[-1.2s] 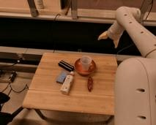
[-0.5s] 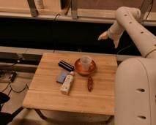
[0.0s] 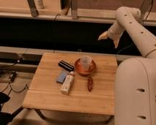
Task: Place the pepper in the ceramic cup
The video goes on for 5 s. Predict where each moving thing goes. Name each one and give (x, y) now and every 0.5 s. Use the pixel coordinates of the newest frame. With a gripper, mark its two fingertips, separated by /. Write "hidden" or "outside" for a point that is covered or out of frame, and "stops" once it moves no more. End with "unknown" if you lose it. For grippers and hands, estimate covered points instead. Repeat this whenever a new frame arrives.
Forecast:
robot's right gripper: (99, 42)/(114, 48) (99, 42)/(114, 48) (99, 42)/(114, 48) (95, 43)/(111, 48) (99, 55)/(116, 58) (99, 58)/(116, 60) (90, 63)/(107, 64) (84, 71)/(100, 72) (83, 71)/(98, 72) (83, 71)/(98, 71) (84, 75)/(99, 75)

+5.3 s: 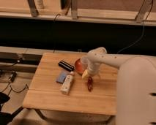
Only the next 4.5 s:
red pepper: (90, 84) (90, 84) (90, 84) (89, 84) (91, 80) (90, 69) (89, 58) (86, 51) (84, 54) (84, 55)
robot's right gripper: (83, 79)/(98, 78) (81, 83)/(95, 82) (82, 84)/(94, 84) (86, 83)/(89, 84) (89, 80)/(90, 80) (95, 72)/(96, 72) (89, 57)/(90, 57) (85, 50)/(86, 50) (84, 53)/(85, 53) (81, 53)/(87, 54)

